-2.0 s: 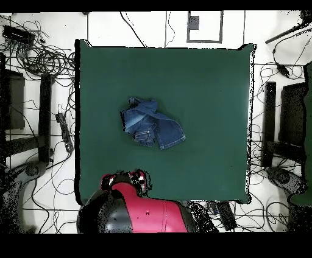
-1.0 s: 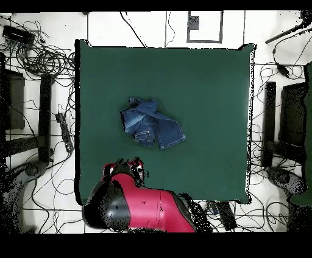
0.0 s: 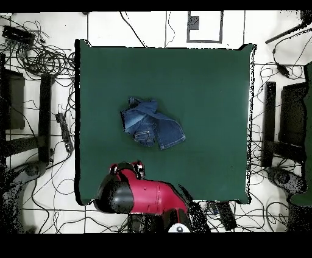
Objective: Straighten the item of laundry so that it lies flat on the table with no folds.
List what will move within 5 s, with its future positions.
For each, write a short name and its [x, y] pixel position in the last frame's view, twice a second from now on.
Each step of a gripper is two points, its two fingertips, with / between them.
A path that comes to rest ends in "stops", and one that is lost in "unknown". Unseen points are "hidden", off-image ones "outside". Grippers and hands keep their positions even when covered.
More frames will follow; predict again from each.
gripper: [127, 163]/[137, 162] [127, 165]/[137, 164] [127, 165]/[137, 165] [126, 157]/[136, 157] [127, 147]/[137, 147] [129, 141]/[139, 141] [131, 135]/[141, 135] [132, 131]/[141, 131] [133, 128]/[143, 128] [134, 127]/[144, 127] [138, 127]/[139, 127]

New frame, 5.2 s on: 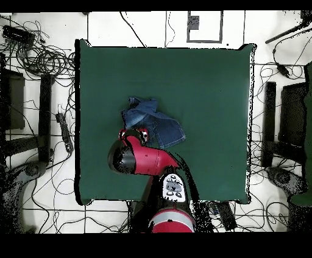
blue denim jeans: [151, 125] [151, 125] [151, 125] [150, 125] [147, 127] [144, 129] [140, 134] [137, 142] [135, 146] [142, 140] [152, 133]
gripper: [138, 127]/[139, 127] [138, 127]/[139, 127] [137, 127]/[138, 127] [136, 128]/[137, 128] [138, 132]/[138, 132] [136, 135]/[136, 135] [133, 141]/[133, 141] [131, 148]/[131, 148] [130, 155]/[130, 155] [134, 154]/[134, 154] [144, 149]/[144, 149]

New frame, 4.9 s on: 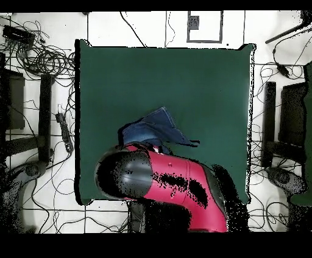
blue denim jeans: [154, 134] [151, 133] [152, 134] [152, 134] [153, 134] [146, 133] [144, 136] [141, 137] [139, 142] [136, 146] [137, 147]
gripper: [143, 149]/[143, 149] [147, 150]/[147, 150] [150, 151]/[150, 151] [150, 150]/[150, 150] [148, 143]/[148, 143] [139, 143]/[139, 143] [136, 149]/[136, 149] [132, 149]/[132, 149] [129, 162]/[129, 162] [123, 177]/[123, 177] [125, 177]/[125, 177]

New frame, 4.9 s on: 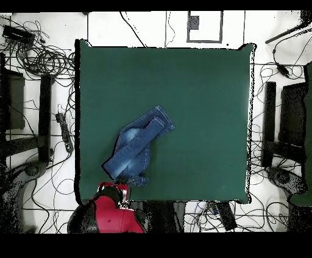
gripper: [124, 178]/[124, 178] [131, 175]/[131, 175] [138, 174]/[140, 174] [134, 174]/[143, 176] [134, 172]/[143, 174] [134, 176]/[144, 179] [136, 172]/[146, 175] [137, 159]/[147, 162] [137, 151]/[148, 154] [138, 145]/[149, 148] [142, 137]/[153, 140]

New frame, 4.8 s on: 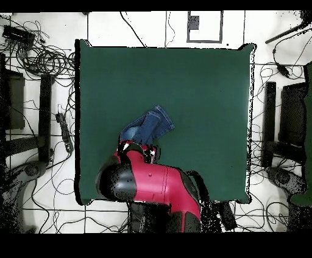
blue denim jeans: [140, 146] [140, 146] [140, 146] [140, 146] [140, 146] [140, 146] [140, 146] [140, 147] [140, 152] [138, 159] [137, 165]
gripper: [140, 140]/[151, 143] [144, 132]/[156, 135] [148, 128]/[160, 131] [142, 133]/[152, 136] [136, 145]/[146, 148] [132, 151]/[141, 153] [137, 150]/[137, 150] [137, 151]/[137, 151] [134, 163]/[134, 163] [132, 175]/[132, 175] [130, 182]/[130, 182]

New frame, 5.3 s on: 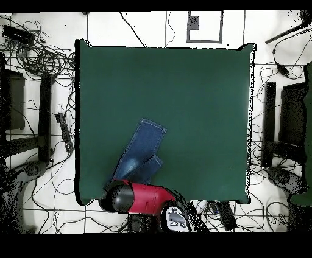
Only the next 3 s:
blue denim jeans: [135, 169] [134, 174] [132, 179] [128, 188] [122, 199] [129, 208] [139, 207]
gripper: [128, 187]/[128, 187] [125, 193]/[125, 193] [122, 197]/[122, 197] [112, 209]/[112, 209] [96, 224]/[96, 224] [123, 233]/[123, 233] [158, 227]/[158, 227]

